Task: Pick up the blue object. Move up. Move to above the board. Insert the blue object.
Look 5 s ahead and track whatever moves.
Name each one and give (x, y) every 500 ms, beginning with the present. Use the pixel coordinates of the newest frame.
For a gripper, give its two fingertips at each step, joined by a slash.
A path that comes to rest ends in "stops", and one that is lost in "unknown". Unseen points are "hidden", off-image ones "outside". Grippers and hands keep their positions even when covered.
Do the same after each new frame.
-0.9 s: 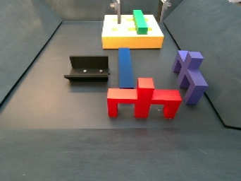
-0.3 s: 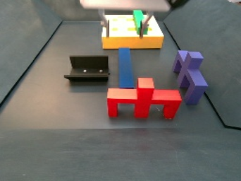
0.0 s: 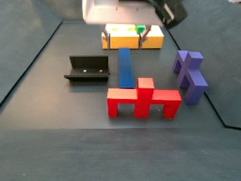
blue rectangular bar: (126, 70) (126, 70) (126, 70) (129, 70) (130, 71) (130, 71) (129, 70) (132, 46) (137, 8) hidden hidden
gripper: (109, 47)/(138, 48) (109, 64)/(135, 64) (114, 66)/(139, 67) (119, 68)/(135, 68) (122, 68)/(133, 68) (122, 68)/(134, 68) (122, 69)/(134, 69) (122, 54)/(134, 54) (123, 6)/(139, 6) outside outside

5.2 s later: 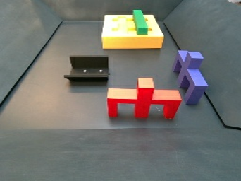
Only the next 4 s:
blue rectangular bar: hidden hidden hidden (117, 3) (119, 13) (123, 19) (123, 21) stops
gripper: outside outside outside outside (114, 11)/(123, 11) (117, 18)/(126, 18) stops

